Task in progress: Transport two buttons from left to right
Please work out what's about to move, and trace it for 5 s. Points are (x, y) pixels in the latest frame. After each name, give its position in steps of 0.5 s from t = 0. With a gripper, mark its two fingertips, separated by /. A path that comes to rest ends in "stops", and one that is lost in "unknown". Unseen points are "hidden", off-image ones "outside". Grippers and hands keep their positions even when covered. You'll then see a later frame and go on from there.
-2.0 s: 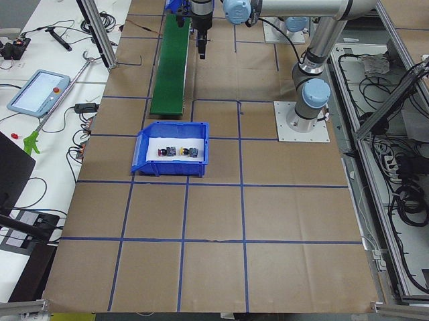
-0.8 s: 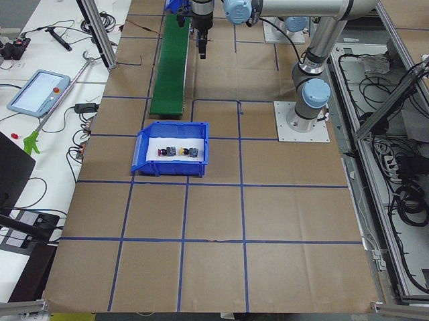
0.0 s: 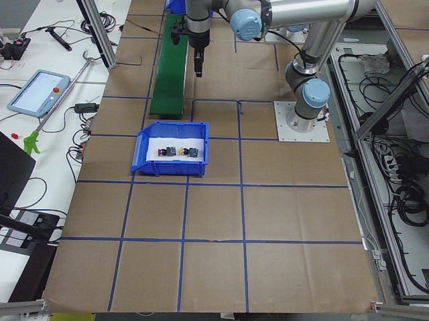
yellow push button: (189, 152) (189, 152) (189, 152) (189, 152) (189, 152) (189, 152) (189, 152) (189, 152) (188, 145) (186, 137) (184, 127)
robot's left gripper: (199, 76)/(201, 61) (202, 109)/(204, 92) (194, 128)/(195, 110) (185, 141)/(187, 124) (184, 151)/(186, 134) (187, 157)/(189, 140) (188, 159)/(190, 143) (189, 160)/(190, 146) (188, 157)/(189, 150) (187, 148)/(187, 141) (185, 135)/(185, 127)

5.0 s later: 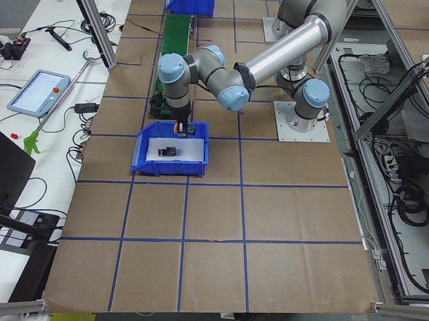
yellow push button: (185, 129) (174, 106) (162, 83) (163, 85) (166, 89) (167, 91) (167, 89) (168, 87) (168, 84) (168, 82) hidden
robot's left gripper: (185, 136)/(186, 128) (170, 114)/(170, 107) (161, 88)/(162, 81) (164, 89)/(165, 84) (167, 95)/(168, 89) (168, 97)/(169, 92) (166, 98)/(167, 88) (164, 89)/(165, 76) (168, 75)/(169, 62) (168, 78)/(169, 64) (166, 107)/(169, 91)

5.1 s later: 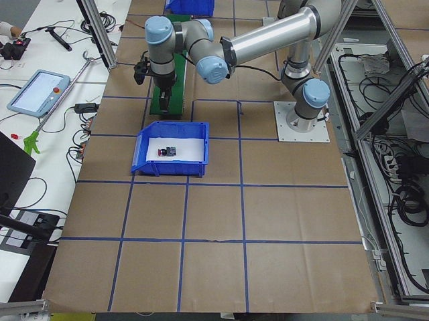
yellow push button: hidden hidden (170, 70) (170, 68) (170, 65) (171, 63) (171, 60) (172, 58) hidden hidden hidden
red push button: (167, 152) (167, 152) (167, 152) (167, 152) (167, 152) (167, 148) (167, 144) (167, 139) (166, 122) (165, 106) (166, 88)
robot's left gripper: (167, 113)/(169, 97) (167, 132)/(170, 115) (164, 144)/(167, 127) (164, 153)/(167, 136) (165, 157)/(168, 141) (165, 158)/(167, 146) (164, 155)/(165, 148) (165, 143)/(166, 135) (167, 124)/(168, 117) (163, 112)/(164, 104) (163, 89)/(163, 82)
robot's right gripper: outside outside outside (197, 6)/outside (191, 9)/outside (190, 10)/(191, 1) (189, 12)/(190, 2) (189, 13)/(191, 4) (187, 17)/(189, 8) (184, 22)/(185, 13) (184, 24)/(185, 16)

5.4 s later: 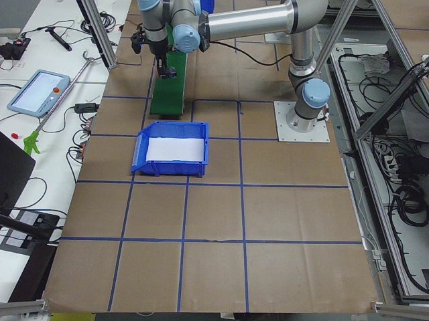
yellow push button: (173, 48) hidden hidden hidden hidden hidden hidden hidden (174, 27) (174, 17) hidden
red push button: (168, 73) (168, 80) (168, 87) (168, 94) (168, 95) (168, 96) (169, 93) (169, 89) (170, 86) (170, 83) (170, 80)
robot's left gripper: (166, 78)/(166, 72) (169, 86)/(169, 80) (168, 93)/(169, 87) (167, 98)/(168, 92) (167, 99)/(168, 93) (166, 99)/(167, 92) (162, 96)/(164, 83) (167, 80)/(169, 67) (185, 64)/(187, 50) (199, 60)/(200, 47) (201, 62)/(202, 49)
robot's right gripper: (183, 25)/(185, 16) (183, 26)/(184, 17) (181, 27)/(182, 18) (179, 29)/(181, 20) (177, 30)/(179, 21) (178, 33)/(180, 24) (178, 33)/(180, 24) (178, 33)/(180, 24) (180, 32)/(182, 27) (179, 25)/(180, 21) outside

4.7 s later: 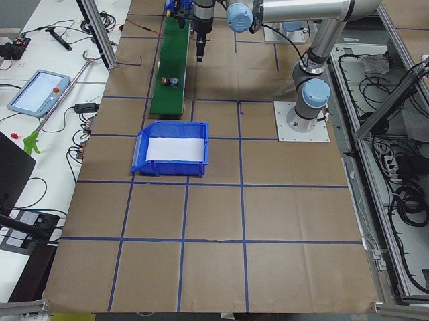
red push button: (170, 82) (170, 79) (171, 76) (171, 73) (172, 71) (172, 68) (172, 65) (173, 63) (173, 60) (174, 58) (174, 55)
robot's right gripper: (178, 19)/(179, 15) outside outside outside outside (204, 3)/(204, 0) (203, 3)/outside outside outside outside outside

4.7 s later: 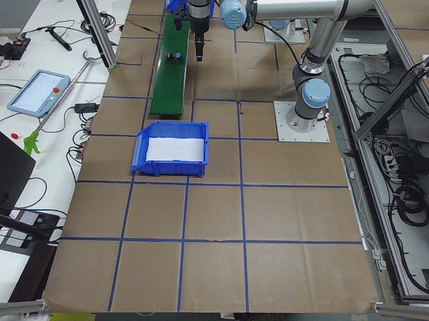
red push button: (174, 57) (174, 54) (174, 52) (174, 50) (175, 47) (175, 45) (175, 43) (176, 41) (176, 38) (176, 36) (176, 34)
robot's right gripper: outside outside outside outside outside (189, 3)/outside (185, 9)/(186, 1) (184, 17)/(184, 8) (184, 20)/(185, 12) (184, 25)/(185, 16) (181, 29)/(184, 21)

